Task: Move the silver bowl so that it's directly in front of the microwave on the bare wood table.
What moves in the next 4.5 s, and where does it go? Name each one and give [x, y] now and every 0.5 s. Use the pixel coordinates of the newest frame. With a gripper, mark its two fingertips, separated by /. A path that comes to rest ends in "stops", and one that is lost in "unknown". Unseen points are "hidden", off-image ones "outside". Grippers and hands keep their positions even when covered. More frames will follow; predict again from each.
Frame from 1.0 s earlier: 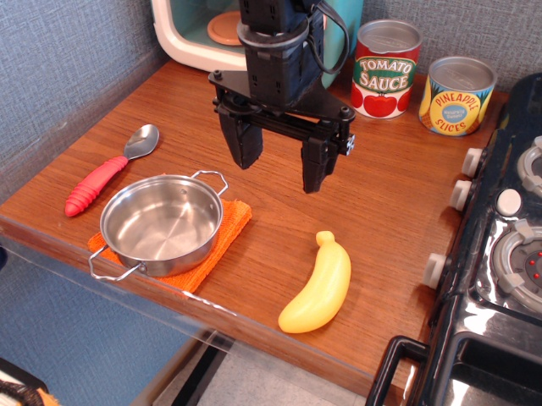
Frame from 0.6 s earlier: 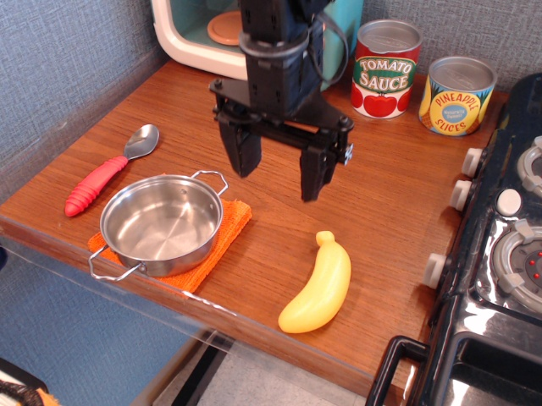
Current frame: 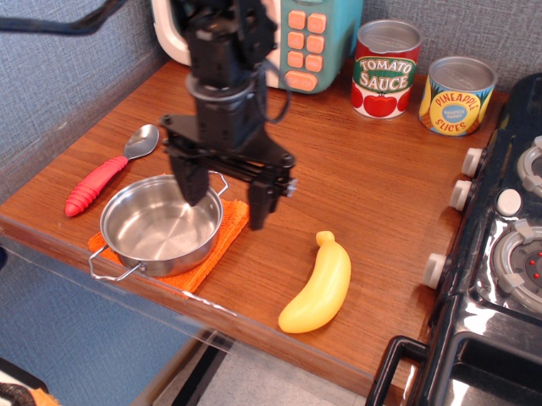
silver bowl with handles: [162, 226] [162, 226] [162, 226] [169, 194] [176, 162] [194, 134] [214, 122] [223, 126] stops
black robot gripper: [194, 204]/[256, 228] [181, 232]/[240, 255] [190, 255]/[231, 272] [204, 219]/[233, 231] [219, 183]/[234, 189] [237, 154]/[246, 158] [251, 144]/[260, 147] [251, 145]/[268, 151] [233, 114]/[284, 131] [209, 103]/[267, 118]

